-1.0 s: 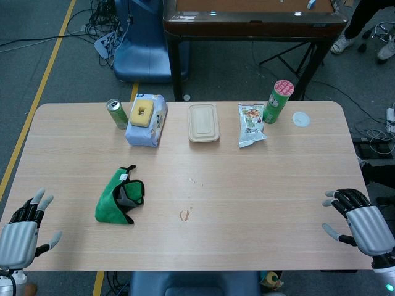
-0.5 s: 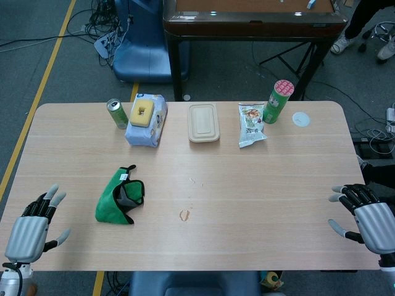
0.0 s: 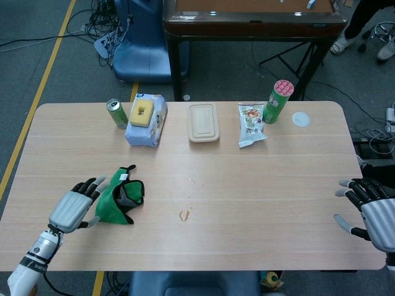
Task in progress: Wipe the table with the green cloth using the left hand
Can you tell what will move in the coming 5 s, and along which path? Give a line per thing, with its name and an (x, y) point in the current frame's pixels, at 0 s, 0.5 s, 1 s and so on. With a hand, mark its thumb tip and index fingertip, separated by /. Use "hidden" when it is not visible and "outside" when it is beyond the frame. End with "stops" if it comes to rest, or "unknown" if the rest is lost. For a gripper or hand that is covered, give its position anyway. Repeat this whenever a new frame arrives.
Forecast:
green cloth: (120, 197) (120, 197) (120, 197) (122, 199) (136, 200) (168, 217) (181, 226) (178, 208) (181, 210) (191, 234) (192, 232)
left robot hand: (99, 218)/(109, 184) (111, 211)/(127, 176) (115, 206)/(128, 175) (120, 205)/(128, 184) (136, 202)/(141, 186) (167, 219)/(172, 201) (180, 228)/(187, 211) (174, 207)/(180, 192) (179, 214)/(186, 198) (191, 246)/(200, 230) (191, 236)/(200, 219)
right robot hand: (335, 215)/(335, 194) (338, 216)/(339, 195) (341, 216)/(343, 195) (343, 217)/(344, 196) (344, 218)/(346, 197) (344, 218)/(347, 197) (346, 218)/(349, 197) (347, 217)/(350, 196) stops

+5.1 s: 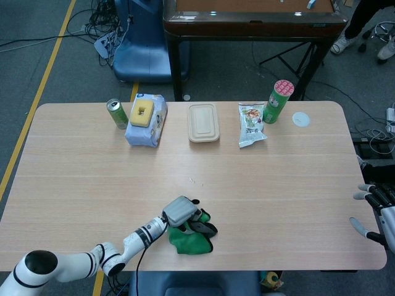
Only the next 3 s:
green cloth: (191, 230) (175, 198) (154, 176) (150, 171) stops
left robot hand: (190, 232)/(199, 215) (168, 195)/(175, 180) (152, 176)/(156, 159) (148, 170)/(150, 147) (138, 174)/(138, 137) (100, 191)/(93, 153) (69, 208)/(56, 171)
right robot hand: (350, 218)/(353, 197) (346, 216)/(349, 195) (343, 216)/(345, 195) (342, 216)/(345, 195) (339, 216)/(341, 194) (331, 216)/(330, 195) (320, 217)/(318, 197)

